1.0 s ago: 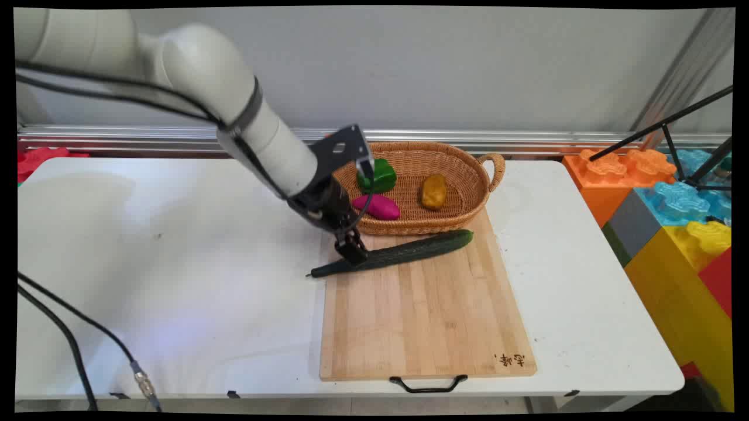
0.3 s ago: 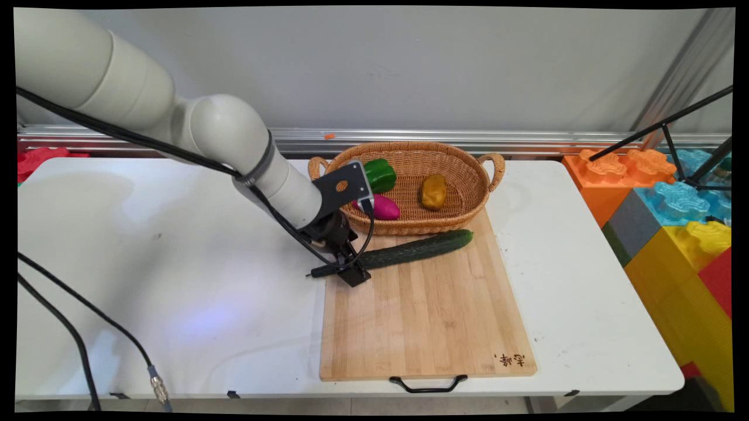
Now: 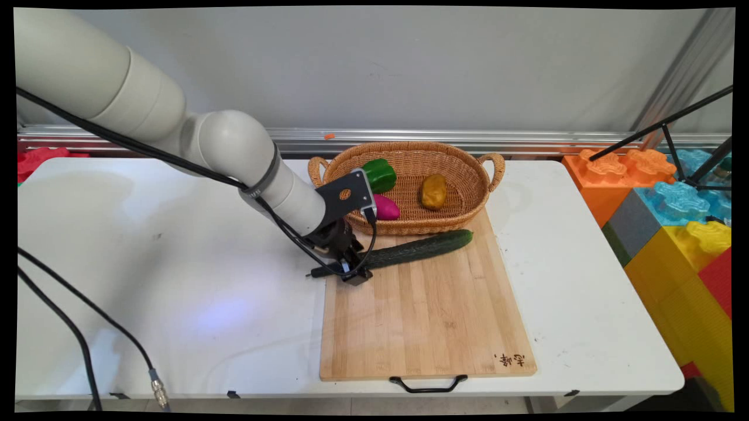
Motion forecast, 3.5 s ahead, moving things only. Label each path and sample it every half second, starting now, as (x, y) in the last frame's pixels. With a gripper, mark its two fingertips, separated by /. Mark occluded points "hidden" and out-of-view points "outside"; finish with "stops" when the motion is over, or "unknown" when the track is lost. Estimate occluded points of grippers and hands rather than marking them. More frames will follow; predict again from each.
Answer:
dark green cucumber: (396, 254) (399, 256) (423, 254) (457, 189) (456, 174) (445, 181) (434, 187) (426, 192)
black robot gripper: (363, 281)/(357, 251) (367, 274)/(364, 257) (385, 271)/(380, 254) (412, 207)/(409, 190) (405, 186)/(404, 171) (391, 187)/(394, 172) (381, 192)/(384, 178) (374, 195)/(378, 181)

